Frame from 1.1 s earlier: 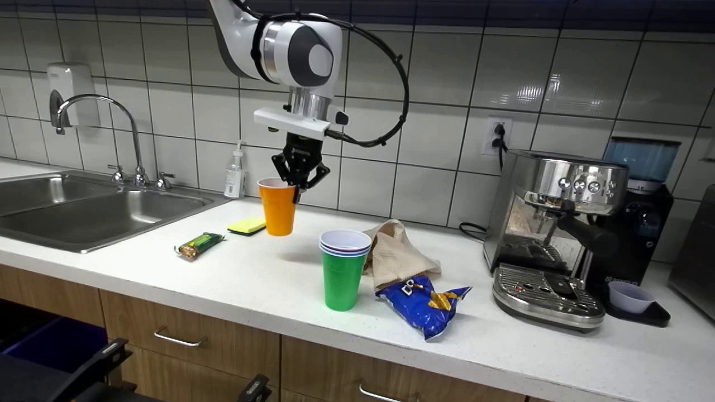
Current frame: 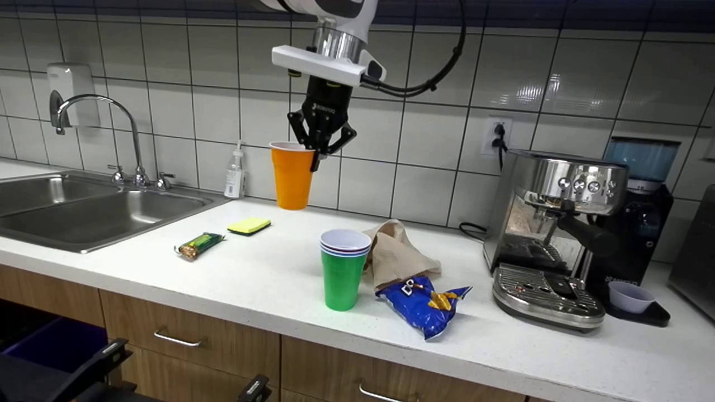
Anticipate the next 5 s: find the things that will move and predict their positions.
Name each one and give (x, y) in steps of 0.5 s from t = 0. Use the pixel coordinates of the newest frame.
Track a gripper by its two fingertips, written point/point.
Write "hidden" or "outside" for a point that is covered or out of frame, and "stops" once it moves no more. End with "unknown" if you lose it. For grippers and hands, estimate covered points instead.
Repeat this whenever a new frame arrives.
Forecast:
orange plastic cup: (293, 175) (312, 180) (330, 185) (338, 195) (342, 205) (346, 212) (350, 218) (350, 223) (345, 224) stops
gripper: (314, 172)/(312, 172) (335, 171)/(333, 171) (353, 178)/(352, 178) (363, 189)/(361, 189) (368, 198)/(366, 198) (369, 205)/(368, 205) (374, 211)/(372, 211) (374, 216)/(373, 216) (365, 217)/(364, 216) stops

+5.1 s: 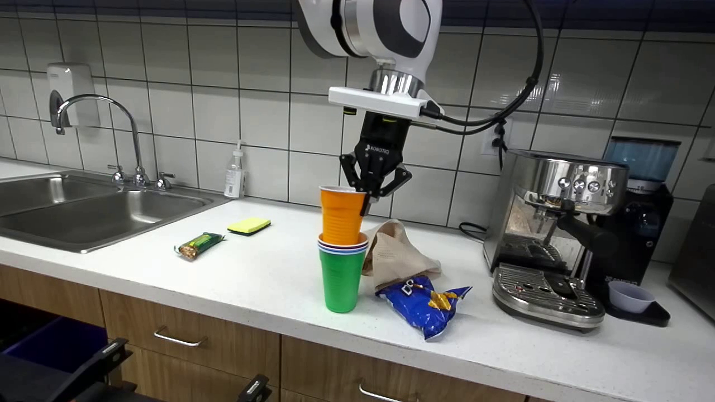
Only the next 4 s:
orange plastic cup: (342, 224) (346, 227) (346, 231) (345, 256) (345, 265) stops
gripper: (363, 217)/(362, 217) (368, 220)/(366, 220) (368, 222)/(367, 222) (372, 225)/(361, 222) (387, 226)/(350, 213) (390, 214)/(344, 200) (377, 189)/(331, 177) (351, 165)/(305, 155) (350, 165)/(304, 155)

